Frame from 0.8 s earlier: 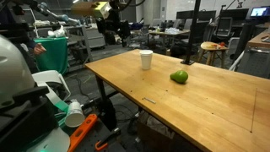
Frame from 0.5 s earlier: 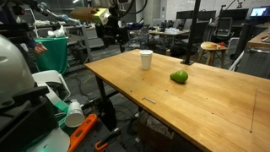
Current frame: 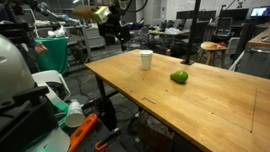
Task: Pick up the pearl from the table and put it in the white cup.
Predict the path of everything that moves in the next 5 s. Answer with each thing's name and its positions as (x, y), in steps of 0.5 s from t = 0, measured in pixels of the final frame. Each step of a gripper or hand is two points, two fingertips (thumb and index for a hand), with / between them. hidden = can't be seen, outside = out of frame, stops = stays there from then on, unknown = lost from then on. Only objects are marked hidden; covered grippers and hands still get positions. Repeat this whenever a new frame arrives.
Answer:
green pear: (180, 77) (180, 77) (180, 77) (180, 77) (180, 77) (180, 77) (180, 77) (180, 77) (180, 77) (181, 75) (182, 63)
human hand on the right: outside (33, 37)/(38, 40) (39, 40)/(46, 42) (49, 44)/(59, 46) (56, 50)/(65, 53) (58, 57)/(66, 61) (57, 61)/(64, 65) (57, 64)/(63, 68) (58, 67)/(64, 71) (58, 64)/(66, 66) (48, 47)/(57, 48)
gripper: (124, 50)/(110, 46) (135, 51)/(126, 46) (143, 54)/(139, 48) (153, 53)/(151, 47) (162, 54)/(158, 48) (173, 60)/(169, 53) (172, 71)/(171, 64) (174, 72)/(177, 65) (174, 78)/(178, 72) (181, 79)/(184, 74) (187, 70)/(187, 65)

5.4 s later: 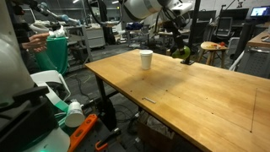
green pear: (182, 53) (165, 42) (153, 39) (149, 41) (146, 50) (143, 55) hidden (147, 57) stops
human hand on the left: (42, 44)/(46, 49) (41, 45)/(46, 49) (40, 45)/(44, 50) (40, 46)/(44, 51) outside (40, 47)/(44, 51) (40, 45)/(44, 49) (40, 50)/(44, 54) outside outside outside
human hand on the right: (40, 34)/(49, 34) (40, 31)/(49, 29) (42, 33)/(50, 31) (45, 40)/(53, 38) (41, 41)/(50, 39) (36, 37)/(45, 34) (36, 38)/(45, 37) (40, 45)/(51, 46) outside outside outside
gripper: (183, 55)/(181, 50) (167, 41)/(162, 39) (155, 37)/(148, 36) (153, 39)/(146, 38) (152, 48)/(145, 46) (154, 46)/(145, 44) (166, 37)/(157, 35) (164, 49)/(157, 46) (161, 57)/(155, 53) stops

